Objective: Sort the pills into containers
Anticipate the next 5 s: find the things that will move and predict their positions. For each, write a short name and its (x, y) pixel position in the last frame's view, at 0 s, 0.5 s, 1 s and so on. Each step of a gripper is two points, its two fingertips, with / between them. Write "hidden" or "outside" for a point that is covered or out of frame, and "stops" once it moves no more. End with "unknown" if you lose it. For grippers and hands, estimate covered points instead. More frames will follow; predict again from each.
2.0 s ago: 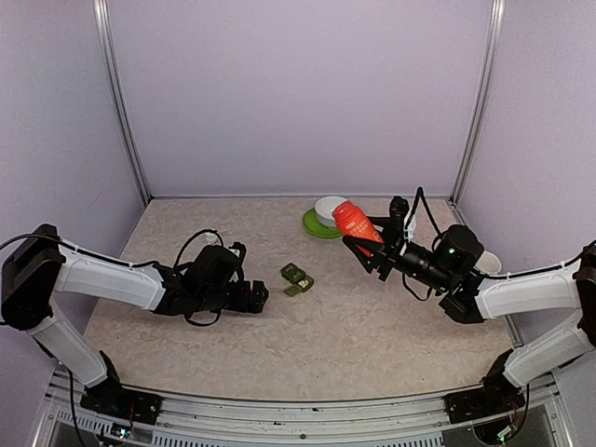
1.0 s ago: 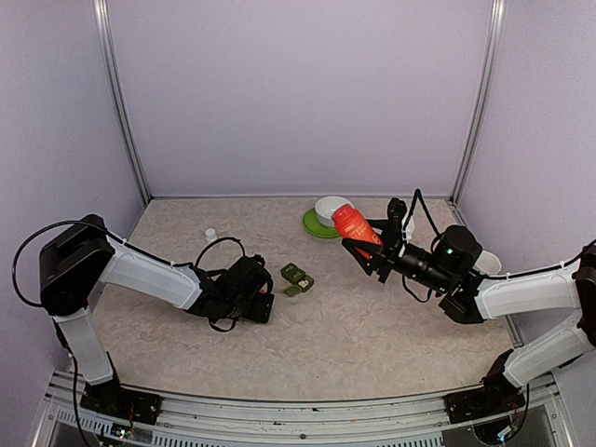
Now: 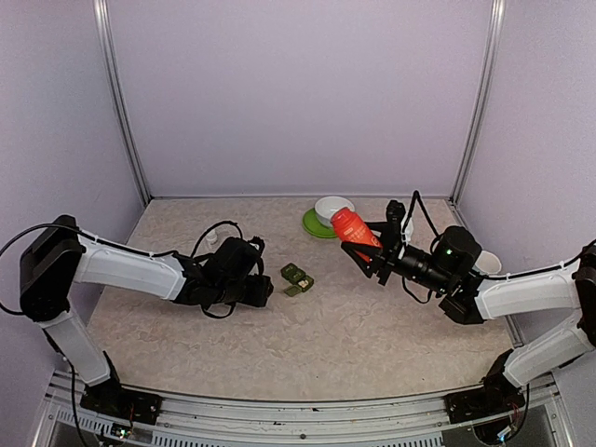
orange pill bottle: (357, 236) (348, 246) (335, 245) (330, 244) (329, 239) (328, 236) (331, 241) (327, 250) (324, 257) (323, 253) (327, 239)
orange bottle cap: hidden (274, 235) (290, 220) (302, 222) (304, 219) (305, 216) (307, 223) (303, 231) (300, 238) (300, 234) (307, 218)
robot's left gripper: (252, 285)/(271, 289) (266, 235)/(283, 238) (286, 221)/(298, 223) (298, 224)/(308, 224) (299, 225)/(310, 224) (302, 222)/(314, 218) (304, 228)/(314, 229) (304, 231)/(308, 242) (305, 238)/(305, 255) (290, 237)/(293, 261) (284, 225)/(297, 228)
robot's right gripper: (344, 243)/(355, 226) (335, 255)/(343, 236) (323, 256)/(329, 235) (314, 257)/(321, 235) (311, 252)/(320, 231) (312, 245)/(327, 223) (313, 254)/(326, 233) (316, 262)/(319, 245) (320, 269)/(312, 261) (320, 254)/(316, 246) (317, 247)/(321, 235)

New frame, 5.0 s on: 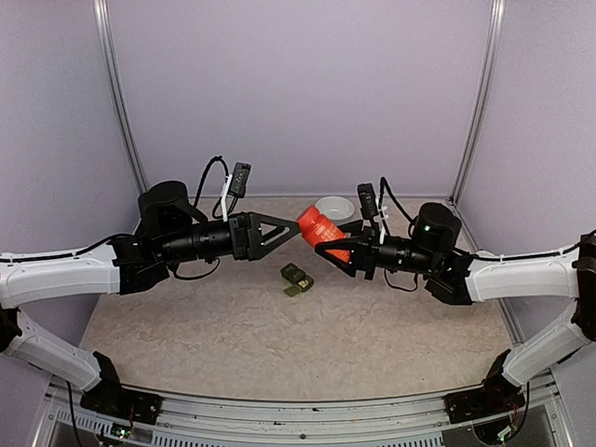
orange pill bottle: (327, 238) (315, 240) (298, 258) (294, 261) (299, 250) (303, 243) (305, 239) (298, 245) (290, 254) (302, 248) (302, 246)
orange bottle cap: (307, 218) (295, 222) (278, 239) (272, 247) (279, 233) (282, 224) (283, 219) (275, 226) (268, 237) (279, 233) (280, 231)
robot's left gripper: (284, 226)/(298, 228) (290, 232)/(306, 232) (292, 224)/(309, 223) (289, 218)/(305, 216) (280, 216)/(296, 213) (283, 219)/(298, 217) (284, 221)/(299, 220) (283, 224)/(300, 223) (285, 224)/(301, 222) (285, 229)/(301, 226) (282, 230)/(293, 227)
robot's right gripper: (316, 247)/(321, 235) (303, 250)/(308, 237) (287, 269)/(293, 254) (283, 279)/(287, 263) (290, 259)/(298, 243) (293, 251)/(303, 236) (295, 242)/(306, 227) (283, 255)/(292, 239) (277, 268)/(284, 250) (289, 262)/(298, 242) (293, 258)/(303, 237)

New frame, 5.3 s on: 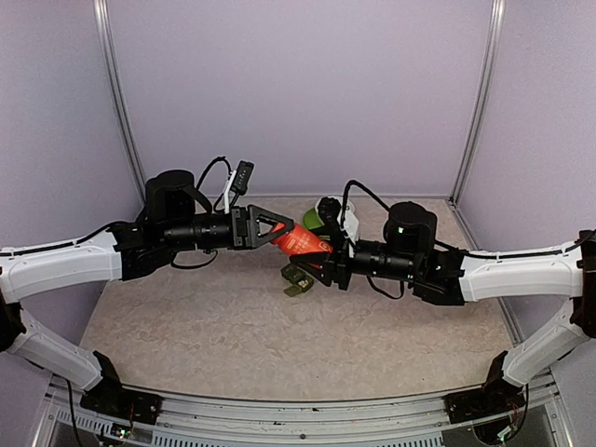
orange pill bottle: (303, 245) (305, 252) (311, 242) (310, 244) (313, 243) (317, 241) (319, 243) (323, 245) (325, 242) (326, 238) (321, 237)
orange bottle cap: (280, 230) (283, 232) (290, 220) (289, 228) (291, 231) (294, 228) (297, 227) (300, 221) (302, 218) stops
robot's left gripper: (284, 227)/(292, 225) (290, 226)/(295, 230) (274, 215)/(281, 221) (272, 216)/(290, 208) (284, 228)/(303, 222) (289, 232)/(302, 228) (294, 230)/(302, 228) (298, 220)/(301, 228) (302, 223)/(302, 243) (286, 218)/(293, 227) (286, 224)/(302, 223)
robot's right gripper: (293, 256)/(302, 236) (297, 258)/(299, 250) (305, 249)/(305, 244) (299, 255)/(308, 239) (305, 260)/(315, 240) (307, 256)/(317, 236) (308, 256)/(319, 237) (314, 248)/(312, 242) (324, 252)/(313, 252) (316, 243)/(317, 235) (309, 249)/(315, 235)

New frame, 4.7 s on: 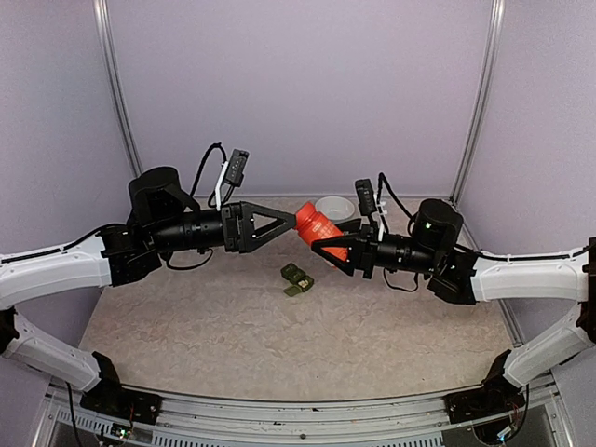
orange pill bottle: (325, 237) (317, 237) (305, 242) (292, 256) (307, 233) (292, 244) (283, 253) (305, 230) (290, 246) (296, 242) (307, 233)
orange bottle cap: (304, 215) (296, 217) (282, 225) (269, 242) (286, 214) (271, 227) (260, 239) (282, 213) (269, 231) (274, 226) (284, 217)
robot's right gripper: (313, 245)/(318, 234) (306, 243)/(314, 228) (294, 252)/(302, 237) (281, 271)/(288, 255) (297, 242)/(309, 226) (279, 255)/(290, 238) (272, 266)/(282, 249) (292, 239)/(305, 222) (276, 259)/(287, 240) (278, 268)/(287, 248) (294, 243)/(306, 226)

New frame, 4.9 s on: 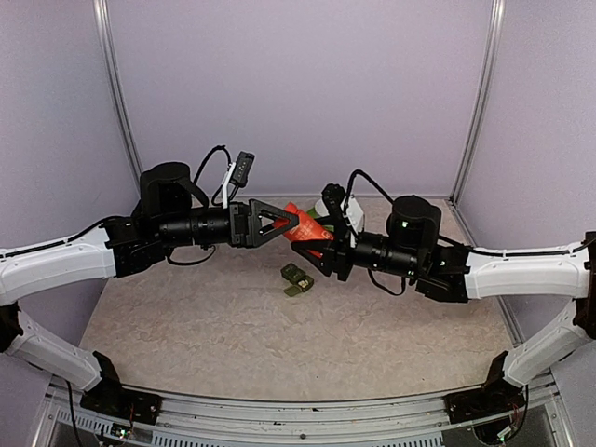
orange pill bottle: (308, 232) (294, 244) (295, 252) (306, 247) (308, 245) (307, 243) (303, 242) (309, 244) (312, 241) (310, 242) (304, 248)
orange bottle cap: (286, 216) (272, 230) (271, 241) (283, 236) (285, 233) (285, 229) (285, 226) (289, 224) (292, 222) (290, 225) (285, 233)
robot's left gripper: (282, 220)/(298, 220) (278, 220)/(296, 219) (278, 227)/(296, 223) (275, 233)/(290, 227) (280, 231)/(290, 226) (281, 230)/(289, 227) (281, 223)/(288, 224) (294, 239)/(295, 244) (265, 214)/(275, 218) (280, 231)/(292, 232) (286, 232)/(293, 232)
robot's right gripper: (295, 243)/(307, 225) (278, 262)/(288, 242) (286, 265)/(297, 243) (296, 260)/(308, 238) (297, 259)/(309, 237) (296, 259)/(308, 238) (294, 253)/(303, 238) (299, 249)/(301, 244) (303, 248)/(306, 238) (301, 254)/(304, 241) (298, 261)/(301, 248)

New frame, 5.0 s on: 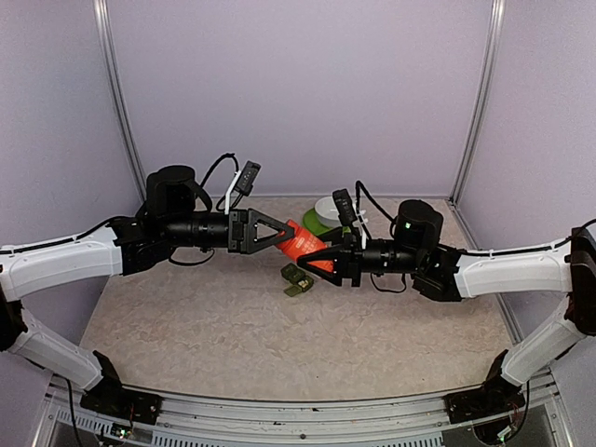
orange pill bottle: (304, 248) (299, 248) (280, 248) (250, 252) (222, 255) (204, 258) (196, 259) stops
orange bottle cap: (285, 233) (279, 233) (262, 234) (235, 238) (212, 240) (198, 241) (191, 243) (192, 247) (192, 249) hidden hidden
robot's left gripper: (286, 232)/(293, 232) (286, 230)/(292, 231) (264, 230)/(275, 230) (229, 238)/(244, 239) (204, 246)/(221, 247) (189, 245)/(208, 248) (185, 245)/(205, 248) (181, 245)/(205, 247) (184, 225)/(221, 226) (231, 253)/(266, 250) (231, 256)/(265, 251)
robot's right gripper: (298, 261)/(301, 248) (297, 263)/(301, 245) (302, 262)/(312, 240) (316, 253)/(331, 234) (319, 256)/(338, 237) (320, 257)/(339, 238) (320, 257)/(339, 238) (320, 257)/(339, 238) (322, 252)/(343, 237) (307, 260)/(327, 255) (302, 281)/(323, 279)

